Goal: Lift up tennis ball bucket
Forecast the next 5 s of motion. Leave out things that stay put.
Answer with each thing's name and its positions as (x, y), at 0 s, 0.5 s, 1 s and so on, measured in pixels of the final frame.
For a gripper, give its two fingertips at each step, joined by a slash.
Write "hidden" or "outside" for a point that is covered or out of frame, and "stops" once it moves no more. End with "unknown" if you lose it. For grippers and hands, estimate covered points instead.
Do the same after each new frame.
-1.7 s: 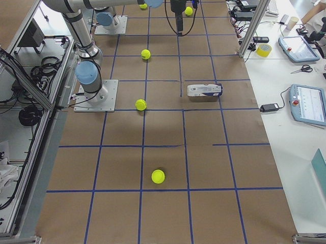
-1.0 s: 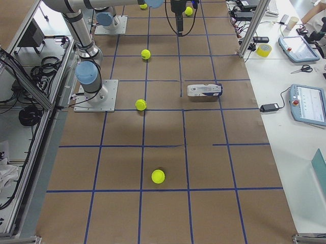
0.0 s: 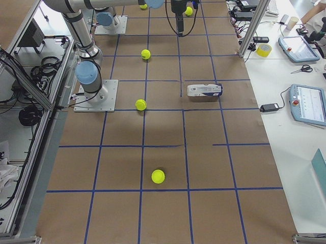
robot's right gripper: (179, 27)/(181, 37) (180, 29)/(181, 39) (186, 40)/(187, 50) (198, 59)/(199, 69) (206, 73)/(207, 83) (207, 82)/(209, 92) (206, 85)/(208, 96) (204, 87)/(206, 97) (203, 88)/(205, 98) (204, 88)/(206, 98) (205, 87)/(207, 95)

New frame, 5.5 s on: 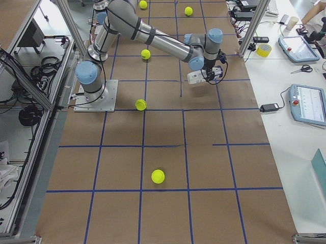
white tennis ball can: (205, 75) (200, 63) (195, 53) (190, 45) (185, 39) (181, 37) (179, 38) (178, 40) (179, 40) (180, 40) (183, 39)
robot's right gripper: (203, 74)/(207, 81) (199, 63)/(204, 69) (192, 52)/(199, 56) (187, 43)/(195, 46) (182, 40)/(191, 39) (176, 38)/(185, 35) (175, 39)/(184, 37) (174, 41)/(183, 38) (173, 40)/(184, 38) (178, 36)/(189, 33) (184, 32)/(197, 32)

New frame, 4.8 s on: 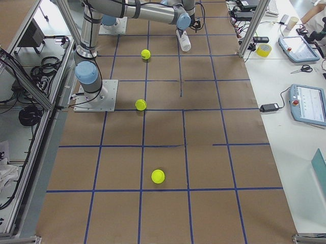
white tennis ball can: (183, 40) (182, 39) (182, 39) (182, 39) (182, 39) (182, 39) (182, 39) (183, 38) (185, 36) (186, 34) (189, 29)
robot's left gripper: outside outside (175, 1)/(177, 2) (180, 11)/(182, 11) (178, 22)/(181, 21) (179, 27)/(182, 25) (179, 30)/(182, 28) (180, 31)/(182, 30) (182, 29)/(183, 29) (188, 24)/(188, 24) (190, 18)/(190, 18)
robot's right gripper: (183, 34)/(195, 33) (184, 28)/(198, 28) (185, 24)/(199, 28) (180, 29)/(192, 36) (176, 24)/(183, 34) (174, 20)/(177, 30) (173, 23)/(176, 33) (174, 25)/(175, 35) stops

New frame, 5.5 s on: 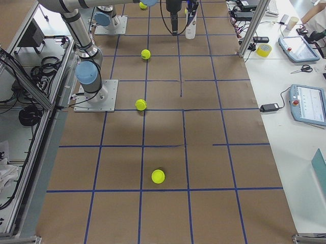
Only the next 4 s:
robot's left gripper: (193, 16)/(193, 16) (195, 19)/(195, 19) (195, 21)/(195, 21) (195, 17)/(196, 21) (194, 8)/(196, 13) outside outside outside outside

